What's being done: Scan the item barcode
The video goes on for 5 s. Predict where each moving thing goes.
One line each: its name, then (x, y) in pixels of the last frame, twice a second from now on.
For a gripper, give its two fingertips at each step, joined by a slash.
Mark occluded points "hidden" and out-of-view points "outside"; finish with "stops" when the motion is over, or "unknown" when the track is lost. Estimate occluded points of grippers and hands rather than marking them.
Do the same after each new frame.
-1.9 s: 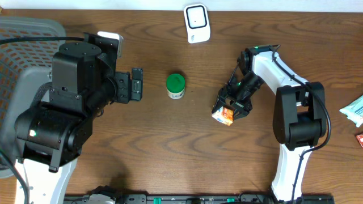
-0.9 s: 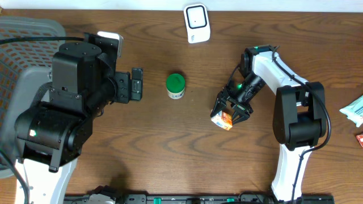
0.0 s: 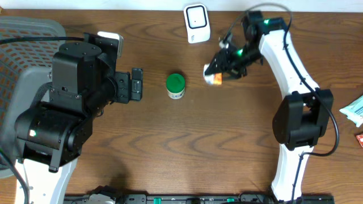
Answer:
small orange box: (213, 75) (194, 56) hidden hidden hidden hidden hidden hidden hidden (350, 95) (350, 94)
robot's right gripper: (207, 72)/(216, 76) (189, 54)/(202, 51) (188, 32)/(198, 30) (189, 17)/(198, 15) (197, 13)/(208, 11) (193, 16)/(205, 14) (203, 34)/(216, 33) (303, 60)/(318, 64) (359, 95)/outside (333, 59)/(357, 76) (212, 58)/(236, 66)

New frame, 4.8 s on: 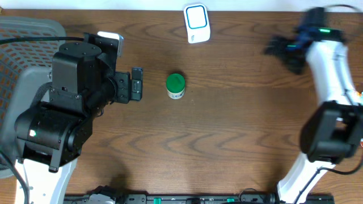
jar with green lid: (176, 86) (176, 86) (176, 86) (176, 86) (179, 87) (193, 90) (229, 83) stops
robot's right gripper: (259, 52)/(280, 66) (178, 72)/(204, 76) (162, 73)/(188, 76) (165, 79)/(190, 83) (169, 88)/(187, 91) (186, 91)/(201, 93) (220, 85)/(237, 84) (212, 88)/(236, 85) (211, 85)/(234, 85) (210, 83)/(235, 83) (232, 65)/(266, 65)

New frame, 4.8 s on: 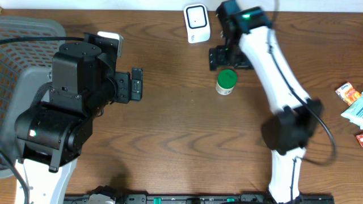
robot's right gripper: (216, 68)/(245, 68) (262, 82)/(305, 85) (240, 77)/(271, 80) (220, 72)/(247, 75) (214, 77)/(239, 78) (213, 84)/(237, 86) (213, 83)/(237, 85) (215, 88)/(236, 89) (218, 85)/(239, 87) (219, 86)/(237, 87) (220, 89)/(236, 89)

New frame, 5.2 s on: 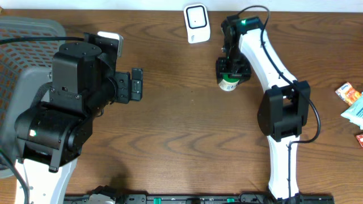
jar with green lid: (230, 80) (224, 86) (217, 88) (211, 82) (203, 42) hidden hidden hidden hidden hidden hidden
robot's right gripper: (220, 82)/(236, 83) (215, 89)/(232, 90) (205, 91)/(222, 93) (199, 88)/(214, 90) (189, 43)/(205, 41) (185, 17)/(202, 13) (185, 7)/(202, 2) (189, 4)/outside (189, 7)/(205, 2) (204, 37)/(220, 33) (269, 48)/(286, 56)

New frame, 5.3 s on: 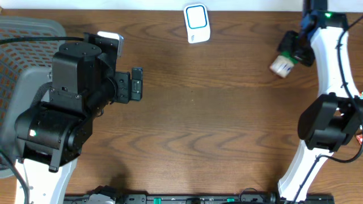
small orange box: (349, 94) hidden (349, 94) (349, 94) hidden hidden hidden hidden (361, 91) (361, 91) hidden
jar with green lid: (284, 64) (290, 66) (292, 68) (287, 66) (293, 72) (324, 89) (347, 101) stops
robot's right gripper: (283, 52)/(301, 62) (291, 61)/(309, 72) (280, 59)/(300, 73) (278, 60)/(293, 70) (284, 67)/(297, 76) (322, 88)/(334, 99) (345, 99)/(356, 112) (351, 86)/outside (362, 43)/outside (328, 41)/(359, 64) (327, 41)/(358, 64)

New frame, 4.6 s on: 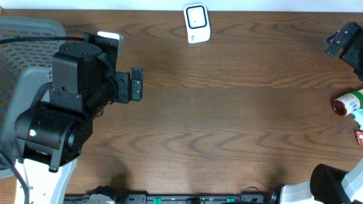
robot's right gripper: (328, 41)/(359, 64) (326, 40)/(357, 63) (300, 41)/(334, 57) (241, 29)/(284, 30) (217, 26)/(265, 20) (214, 5)/outside outside outside (281, 59)/(325, 56) (287, 105)/(322, 108) (273, 111)/(303, 115)

